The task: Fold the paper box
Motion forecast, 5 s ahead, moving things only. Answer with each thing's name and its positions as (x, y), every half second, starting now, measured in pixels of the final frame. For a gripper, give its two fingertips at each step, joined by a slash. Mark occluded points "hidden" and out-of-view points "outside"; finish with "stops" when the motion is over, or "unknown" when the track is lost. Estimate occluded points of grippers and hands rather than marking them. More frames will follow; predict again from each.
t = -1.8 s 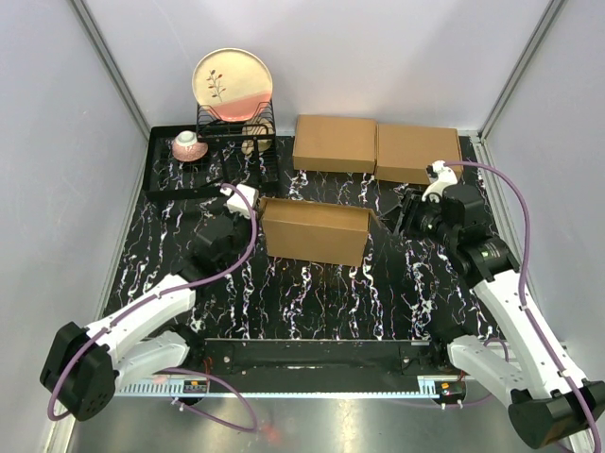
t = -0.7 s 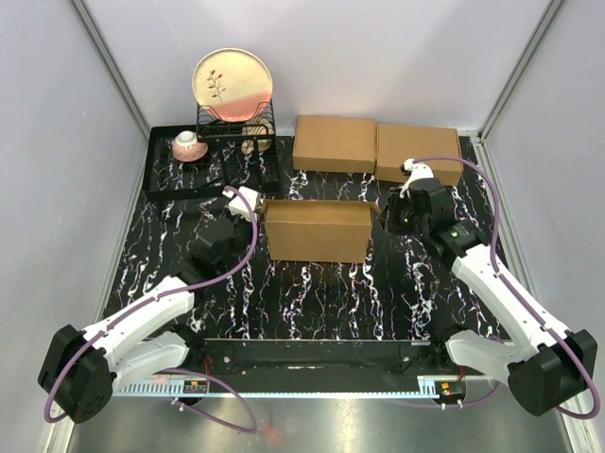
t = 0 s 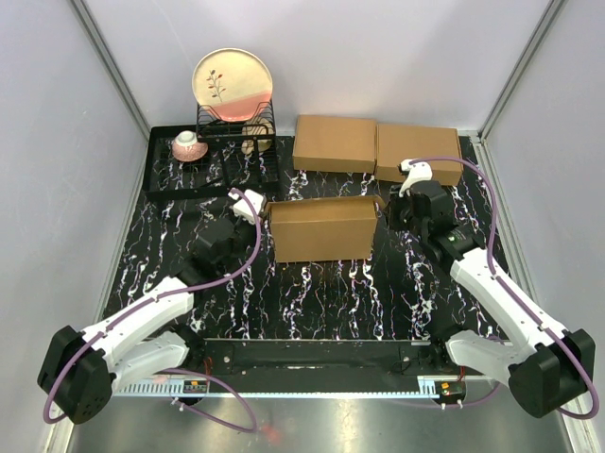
robot's left gripper: (266, 214)/(266, 214) (267, 215)/(267, 215) (266, 215)/(266, 215) (263, 214)/(263, 214) (264, 213)/(264, 213) (265, 212)/(265, 212) (266, 212)/(266, 212) (268, 211)/(268, 211) (274, 207)/(274, 207) stops

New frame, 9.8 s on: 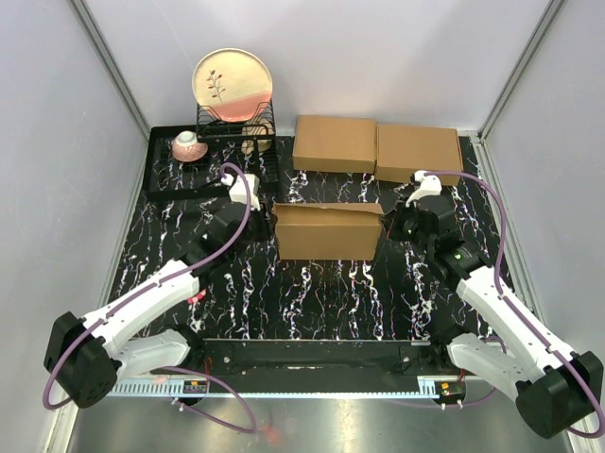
robot's left gripper: (264, 216)/(275, 216) (263, 215)/(274, 216) (258, 212)/(275, 214) (264, 211)/(277, 212) (270, 209)/(277, 210) (275, 210)/(275, 210) (276, 211)/(276, 211) (279, 212)/(279, 212) (282, 213)/(282, 213) stops

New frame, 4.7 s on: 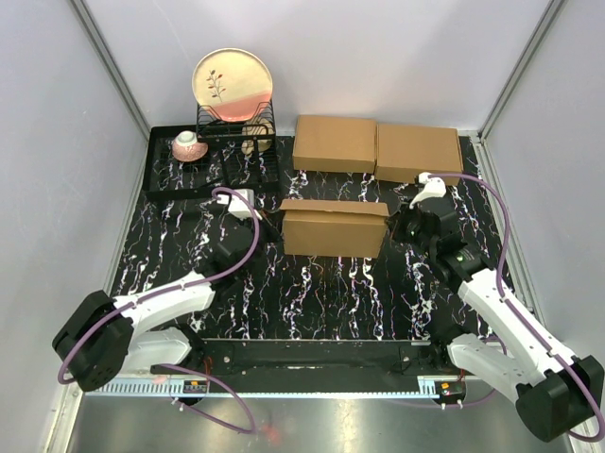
robot's left gripper: (285, 214)/(285, 214) (286, 216)/(286, 216) (286, 216)/(286, 216) (285, 217)/(285, 217) (273, 226)/(289, 226) (250, 241)/(273, 241) (242, 226)/(245, 226) (274, 198)/(274, 198) (288, 200)/(288, 200) (287, 208)/(287, 208) (287, 213)/(287, 213)
robot's right gripper: (387, 220)/(387, 220) (392, 224)/(401, 224) (386, 204)/(386, 204) (376, 212)/(376, 212) (374, 210)/(374, 210) (373, 209)/(373, 209) stops

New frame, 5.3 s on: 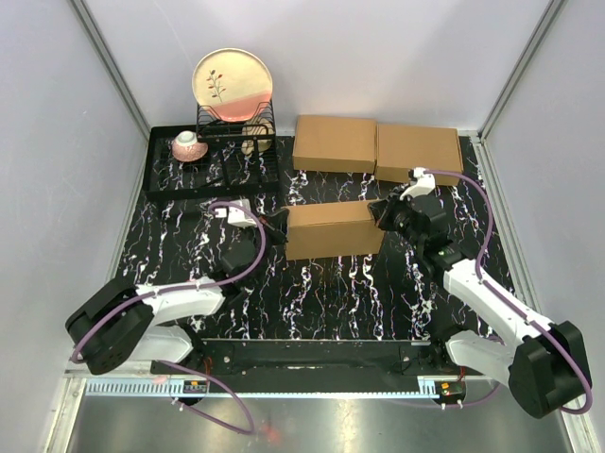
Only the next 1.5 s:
brown cardboard box: (335, 229) (334, 233) (338, 248) (326, 259)
robot's left gripper: (288, 212)/(288, 212) (288, 220)/(288, 220) (289, 245)/(289, 245) (257, 256)/(261, 256)
robot's right gripper: (370, 207)/(370, 207) (372, 214)/(372, 214) (376, 241)/(376, 241) (380, 255)/(380, 255)

